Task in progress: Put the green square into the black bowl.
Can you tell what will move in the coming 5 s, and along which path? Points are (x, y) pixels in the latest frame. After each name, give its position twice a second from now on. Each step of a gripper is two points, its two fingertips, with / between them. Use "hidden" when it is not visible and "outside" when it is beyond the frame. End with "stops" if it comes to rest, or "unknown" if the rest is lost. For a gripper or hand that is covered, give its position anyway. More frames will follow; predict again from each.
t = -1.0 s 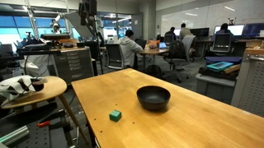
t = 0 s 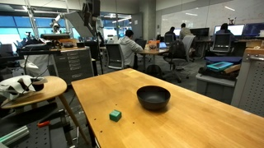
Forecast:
gripper: (94, 26)/(87, 26) (92, 35)/(84, 35) (92, 46)/(82, 45) (94, 63)/(86, 60) (104, 76)/(95, 71) (110, 87)/(99, 82) (113, 98)/(100, 94) (121, 108)/(107, 103) (122, 117)/(108, 111) (120, 119)/(111, 115) (120, 118)/(113, 115)

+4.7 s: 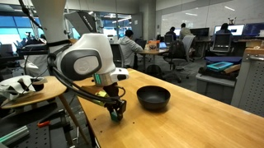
green cube: (116, 116) (117, 116) (118, 106) (121, 94) (132, 76) (148, 69) (160, 74) (161, 80) (159, 85) (158, 92) (156, 98)
gripper: (120, 118)/(113, 115) (121, 117)/(114, 114) (122, 109)/(115, 106) (123, 97)/(116, 95) (136, 75)/(130, 74) (153, 69)/(147, 68) (164, 78)/(158, 75) (164, 83)/(158, 80) (162, 88)/(156, 85) (160, 96)/(155, 92) (158, 103)/(154, 98)

